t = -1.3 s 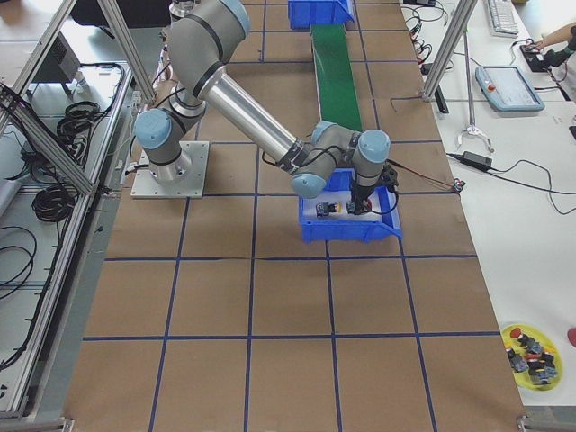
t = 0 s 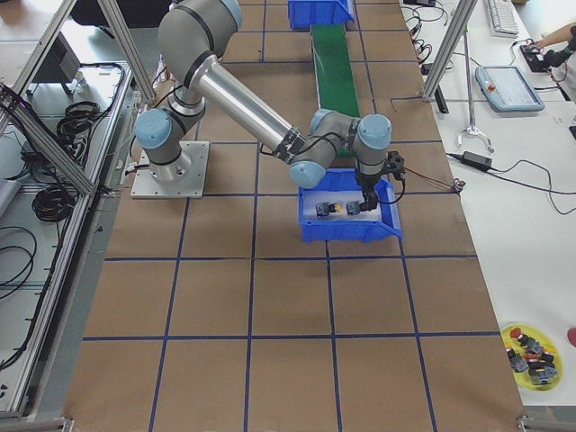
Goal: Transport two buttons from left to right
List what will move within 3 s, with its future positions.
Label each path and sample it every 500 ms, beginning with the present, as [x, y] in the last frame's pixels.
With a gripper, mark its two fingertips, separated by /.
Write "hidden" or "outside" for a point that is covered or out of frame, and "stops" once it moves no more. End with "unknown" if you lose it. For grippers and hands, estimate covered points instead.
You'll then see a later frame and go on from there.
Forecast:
robot's right gripper: [364, 180]/[372, 203] [355, 131]/[364, 153] [339, 83]/[343, 104] [315, 53]/[315, 74] [306, 49]/[304, 68] stops

